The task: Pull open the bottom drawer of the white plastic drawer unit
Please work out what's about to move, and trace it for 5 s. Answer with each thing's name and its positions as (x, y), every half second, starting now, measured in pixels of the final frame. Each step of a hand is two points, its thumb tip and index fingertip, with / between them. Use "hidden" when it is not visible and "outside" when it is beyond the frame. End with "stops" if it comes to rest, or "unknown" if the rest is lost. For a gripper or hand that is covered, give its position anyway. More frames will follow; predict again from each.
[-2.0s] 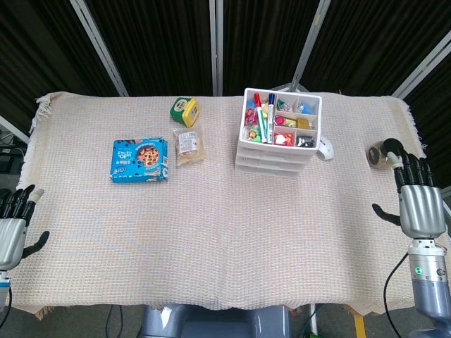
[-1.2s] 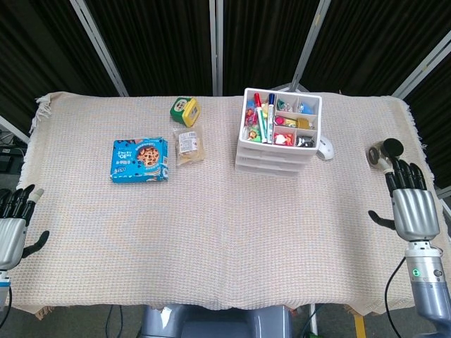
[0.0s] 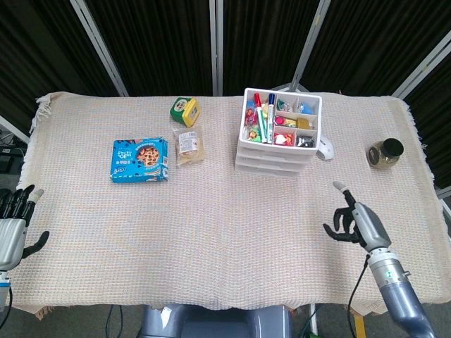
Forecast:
right robot hand: (325, 225)/(335, 183) (277, 225)/(284, 192) (264, 202)/(272, 180) (255, 188)/(263, 171) (254, 182)/(260, 168) (253, 178)/(260, 167) (254, 177)/(259, 167) (256, 174)/(261, 166) (255, 172)/(259, 164) (251, 172)/(254, 164) (252, 173)/(255, 165)

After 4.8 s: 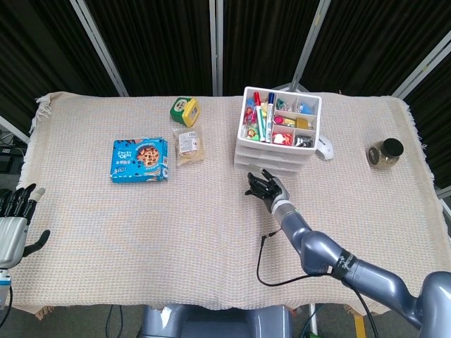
translucent bottom drawer: (268, 153) (268, 153) (268, 153) (268, 152) (266, 156) (266, 160) (266, 161) (266, 161) (266, 161) (265, 163) (262, 173)
right robot hand: (249, 174)/(252, 165) (256, 172)/(259, 165) (260, 171)/(264, 164) (253, 170)/(259, 163) (251, 178)/(258, 171) (246, 196)/(256, 182) (248, 212)/(254, 184) (270, 204)/(274, 175) (286, 197)/(290, 169) (284, 200)/(287, 175) (282, 209)/(283, 186)

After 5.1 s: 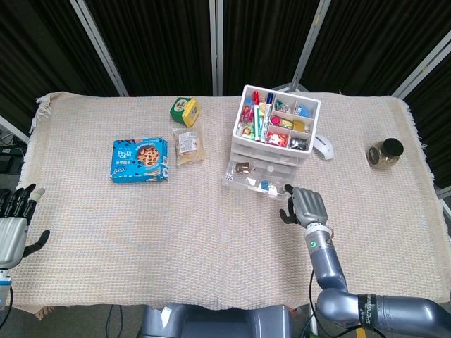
right robot hand: (282, 211)/(283, 188) (285, 216)/(286, 193) (283, 221)/(286, 190) (277, 215)/(279, 180) (276, 198)/(270, 168) (273, 190)/(259, 166) (270, 185)/(257, 170) (270, 182)/(259, 175) (269, 183)/(259, 178) stops

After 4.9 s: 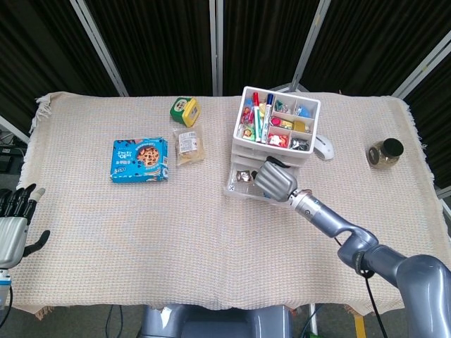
right robot hand: (270, 182)/(261, 177) (270, 181)/(263, 176) (271, 181)/(265, 176) (271, 181)/(266, 175) (271, 181)/(266, 175) (277, 182)/(272, 176) (303, 188)/(297, 183) (321, 197)/(316, 193) (327, 204)/(321, 201) (335, 195)/(331, 190) (360, 166)/(371, 150)

